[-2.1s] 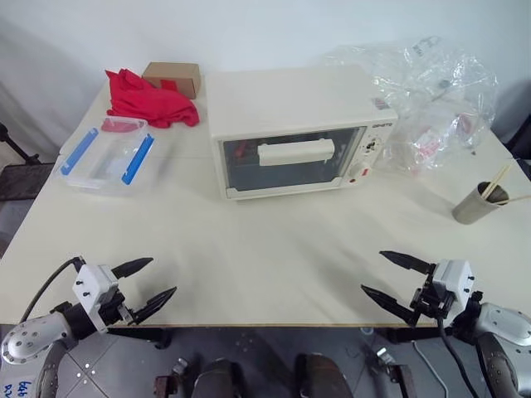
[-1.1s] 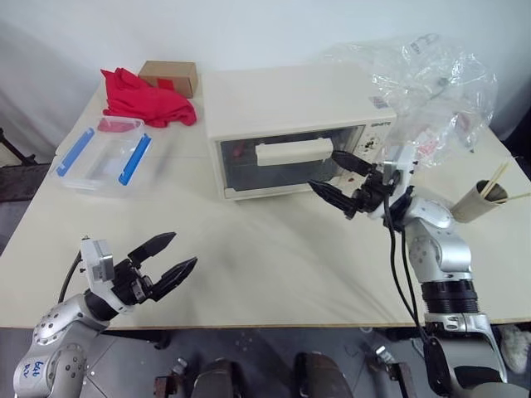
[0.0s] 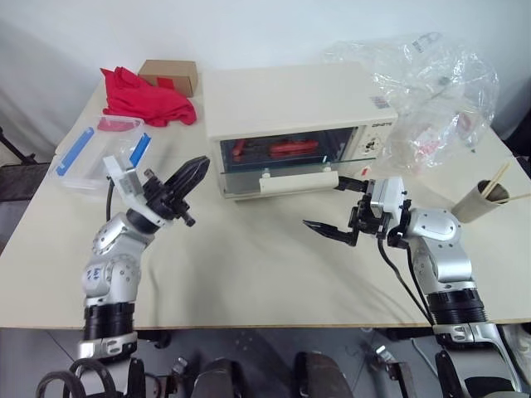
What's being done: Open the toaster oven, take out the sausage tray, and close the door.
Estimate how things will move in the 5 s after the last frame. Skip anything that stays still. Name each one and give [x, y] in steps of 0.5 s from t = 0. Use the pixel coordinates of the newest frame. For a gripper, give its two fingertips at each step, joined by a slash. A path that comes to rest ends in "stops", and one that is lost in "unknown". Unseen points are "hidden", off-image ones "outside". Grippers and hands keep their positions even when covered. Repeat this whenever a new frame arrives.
white toaster oven: [293, 129] [298, 130] [302, 129] [304, 130] [295, 130] [291, 130] [286, 130] [285, 130] stops
glass oven door with white handle: [295, 177] [300, 183] [301, 209] [297, 224] [291, 224] [288, 225] [285, 226] [284, 227] [282, 230] [281, 230] [280, 227]
metal baking tray: [275, 142] [280, 143] [285, 143] [286, 143] [278, 143] [274, 143] [270, 142] [270, 144] [269, 150] stops
red sausage: [240, 144] [244, 144] [247, 144] [249, 144] [242, 144] [238, 144] [234, 145] [234, 146] [244, 154] [253, 155] [257, 152]
red sausage: [294, 147] [299, 148] [301, 148] [304, 148] [296, 147] [292, 147] [288, 146] [287, 148] [287, 155] stops
left gripper: [206, 156]/[210, 160] [236, 167]/[239, 170] [253, 200]/[256, 203] [251, 222]/[253, 226] [224, 220]/[235, 233] [180, 210]/[209, 230] [186, 212]/[214, 232] [188, 211]/[215, 231] [191, 199]/[219, 219] [198, 191]/[224, 212] [209, 182]/[230, 207]
right gripper: [320, 178]/[302, 221] [326, 190]/[305, 230] [421, 239]/[393, 269] [362, 177]/[337, 216] [307, 150]/[289, 186] [290, 143]/[289, 168] [285, 153]/[286, 161] [282, 155]/[282, 160] [281, 161]/[282, 166] stops

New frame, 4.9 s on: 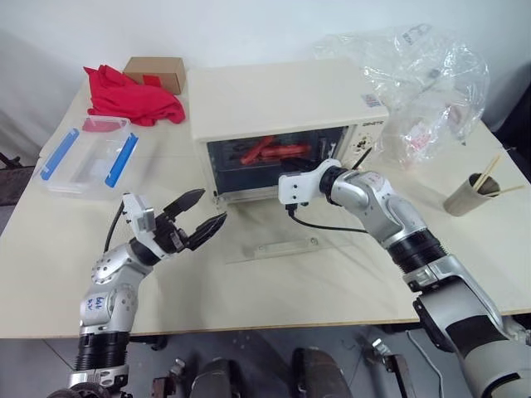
white toaster oven: [282, 130] [279, 130] [280, 130] [285, 130] [289, 130] [292, 130] stops
glass oven door with white handle: [280, 227] [277, 227] [279, 225] [282, 225] [286, 224] [288, 224] stops
metal baking tray: [267, 148] [267, 159] [273, 178] [279, 194] [285, 211] [286, 216] [282, 211] [277, 211] [273, 215] [268, 214] [261, 211]
red sausage: [257, 150] [258, 161] [263, 184] [268, 202] [272, 219] [263, 221] [247, 209] [235, 205] [235, 211] [249, 218] [256, 221]
red sausage: [285, 150] [286, 162] [294, 185] [301, 201] [307, 216] [308, 220] [305, 216] [301, 216] [298, 219] [295, 217] [290, 212]
left gripper: [206, 189]/[227, 213] [220, 161]/[240, 187] [222, 163]/[241, 184] [227, 181]/[236, 197] [232, 199]/[230, 210] [231, 205]/[225, 217] [224, 201]/[219, 219] [227, 200]/[221, 218] [234, 204]/[232, 210] [243, 214]/[241, 220] [240, 212]/[237, 219]
right gripper: [280, 160]/[280, 164] [280, 172]/[281, 177] [288, 197]/[290, 202] [295, 213]/[298, 218] [303, 228]/[306, 234] [304, 233]/[307, 239] [301, 228]/[304, 234] [297, 229]/[301, 235] [295, 232]/[298, 238] [294, 228]/[297, 238] [301, 213]/[299, 247]

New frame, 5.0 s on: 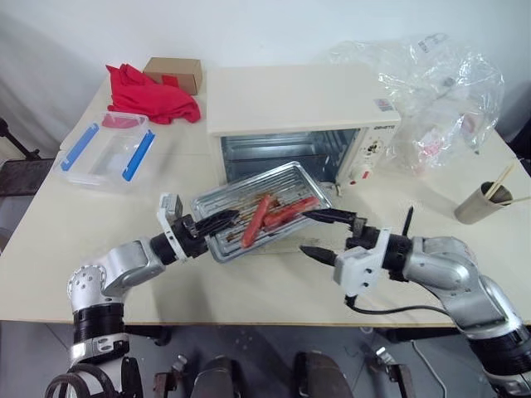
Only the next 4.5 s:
white toaster oven: [295, 130] [293, 131] [292, 132] [290, 133] [292, 133] [295, 133] [303, 134] [312, 134] [319, 135] [339, 138]
glass oven door with white handle: [291, 224] [289, 224] [287, 225] [285, 220] [289, 198] [288, 166] [296, 165] [303, 164] [309, 165] [327, 168]
metal baking tray: [261, 211] [215, 221] [168, 231] [128, 229] [124, 228] [143, 229] [204, 241] [266, 252] [302, 262] [317, 259]
red sausage: [256, 221] [209, 234] [163, 247] [125, 248] [122, 247] [138, 248] [193, 255] [247, 263] [285, 270] [304, 267]
red sausage: [290, 212] [246, 216] [202, 221] [162, 214] [153, 212] [167, 216] [224, 236] [282, 257] [314, 274] [332, 270]
left gripper: [240, 212]/[237, 219] [195, 229]/[194, 235] [150, 245]/[151, 251] [114, 247]/[117, 253] [112, 246]/[114, 252] [128, 246]/[130, 252] [184, 249]/[184, 255] [241, 251]/[237, 259] [278, 254]/[274, 259] [299, 246]/[295, 250]
right gripper: [301, 213]/[299, 247] [325, 219]/[323, 242] [348, 226]/[348, 236] [359, 227]/[359, 230] [353, 203]/[353, 206] [359, 171]/[357, 178] [377, 216]/[370, 243] [395, 261]/[383, 308] [404, 271]/[389, 318] [402, 266]/[386, 313]

